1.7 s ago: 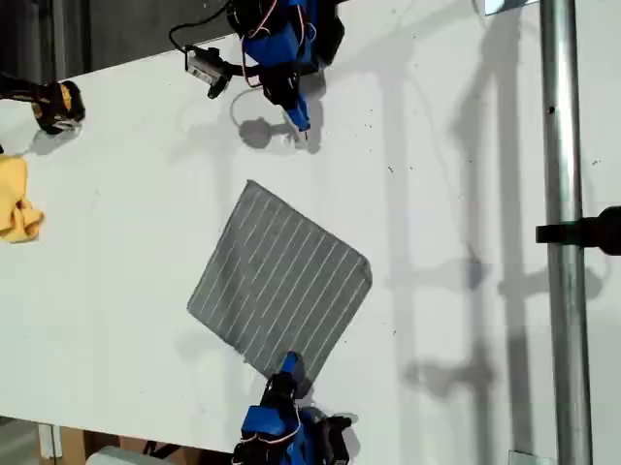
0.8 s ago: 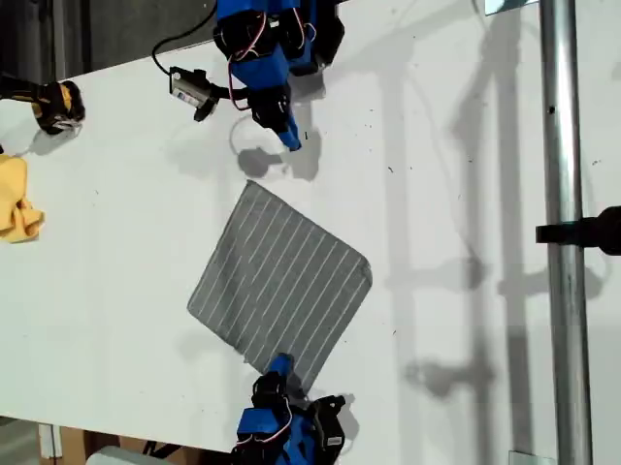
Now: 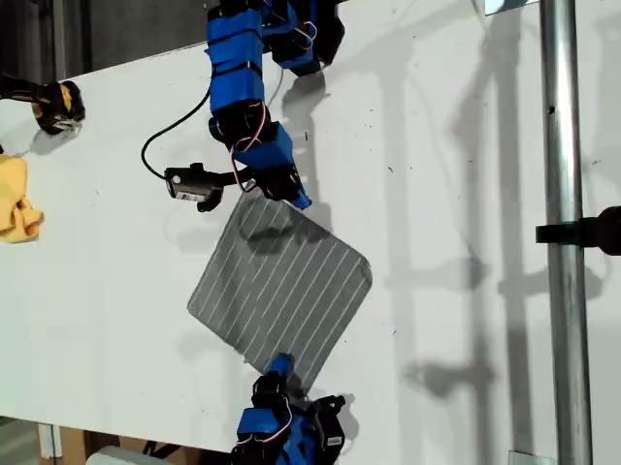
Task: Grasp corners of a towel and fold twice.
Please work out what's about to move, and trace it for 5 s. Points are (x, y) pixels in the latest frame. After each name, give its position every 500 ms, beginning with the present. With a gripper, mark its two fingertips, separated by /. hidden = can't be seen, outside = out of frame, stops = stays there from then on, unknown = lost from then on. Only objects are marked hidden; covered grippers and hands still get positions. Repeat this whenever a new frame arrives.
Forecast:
gray striped towel: (280, 288) (280, 288) (280, 288) (280, 288) (280, 288) (279, 287) (277, 283) (275, 276) stops
robot's left gripper: (292, 356)/(291, 356) (292, 356)/(291, 356) (292, 356)/(291, 356) (292, 356)/(291, 356) (292, 356)/(291, 356) (292, 356)/(291, 356) (292, 356)/(291, 356) (292, 356)/(291, 356) (292, 356)/(291, 356) (288, 354)/(287, 354) (282, 368)/(281, 367)
robot's right gripper: (305, 202)/(305, 202) (319, 229)/(319, 229) (332, 250)/(328, 252) (342, 260)/(314, 276) (354, 260)/(329, 276) (347, 259)/(323, 272) (341, 232)/(320, 244) (344, 214)/(327, 225) (345, 216)/(344, 216) stops

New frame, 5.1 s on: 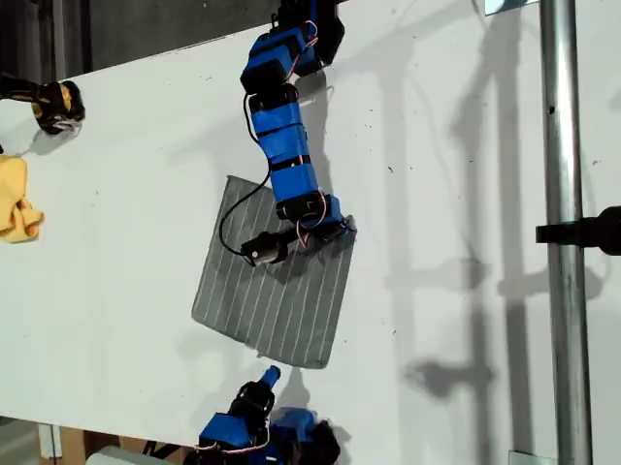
gray striped towel: (274, 272) (274, 272) (274, 272) (274, 272) (274, 272) (274, 272) (273, 271) (271, 269) (268, 264) (265, 259) (262, 255)
robot's left gripper: (282, 371)/(282, 370) (293, 375)/(277, 357) (301, 370)/(283, 350) (310, 372)/(292, 354) (313, 373)/(295, 358) (313, 375)/(297, 362) (313, 370)/(310, 368) (308, 360)/(306, 359) (312, 349)/(311, 347) (265, 333)/(263, 332) (230, 312)/(229, 311)
robot's right gripper: (346, 219)/(346, 219) (345, 219)/(345, 219) (345, 220)/(344, 220) (345, 220)/(344, 220) (345, 220)/(344, 220) (345, 220)/(345, 220) (345, 220)/(345, 220) (345, 221)/(345, 222) (348, 228)/(348, 228) (293, 216)/(293, 217) (243, 196)/(242, 196)

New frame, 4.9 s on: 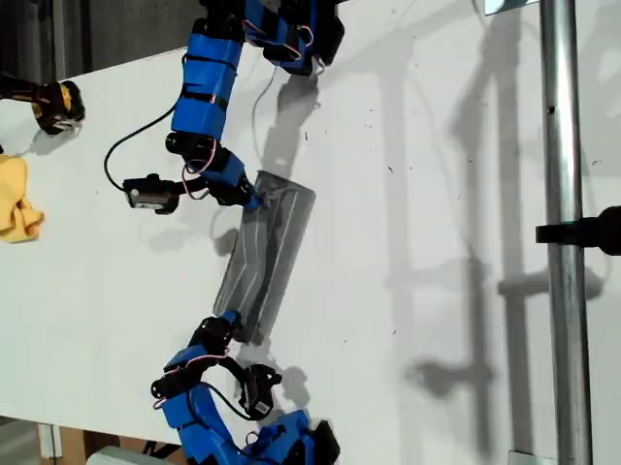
gray striped towel: (263, 256) (258, 253) (253, 251) stops
robot's left gripper: (239, 316)/(237, 315) (211, 306)/(210, 305) (214, 304)/(213, 303) (236, 315)/(235, 314) (247, 319)/(246, 318) (241, 324)/(228, 316) (220, 339)/(199, 332) (264, 353)/(250, 351) (286, 346)/(282, 345) (291, 344)/(290, 344) (294, 348)/(293, 348)
robot's right gripper: (254, 201)/(254, 201) (221, 185)/(221, 185) (241, 179)/(240, 179) (270, 186)/(270, 186) (281, 182)/(281, 182) (274, 174)/(258, 180) (243, 149)/(212, 154) (280, 110)/(250, 112) (300, 110)/(270, 111) (284, 153)/(255, 149) (277, 183)/(249, 180)

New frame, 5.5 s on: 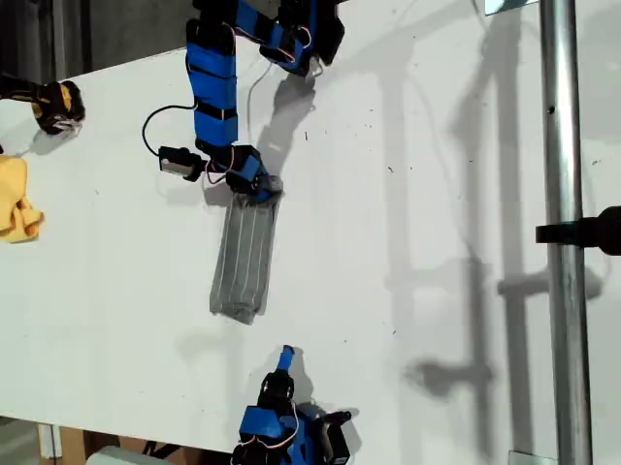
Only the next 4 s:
gray striped towel: (247, 250) (263, 196) (262, 199) (261, 206) (259, 212) stops
robot's left gripper: (296, 349)/(295, 349) (296, 349)/(295, 349) (296, 349)/(295, 349) (296, 349)/(295, 349) (296, 349)/(295, 348) (296, 349)/(294, 348) (297, 345)/(296, 345) (306, 347)/(305, 347) (311, 358)/(310, 357)
robot's right gripper: (264, 186)/(259, 185) (279, 132)/(278, 132) (280, 143)/(279, 143) (250, 212)/(249, 212) (256, 224)/(240, 226) (193, 212)/(179, 211) (269, 127)/(268, 127) (307, 122)/(300, 123) (307, 122)/(298, 124)

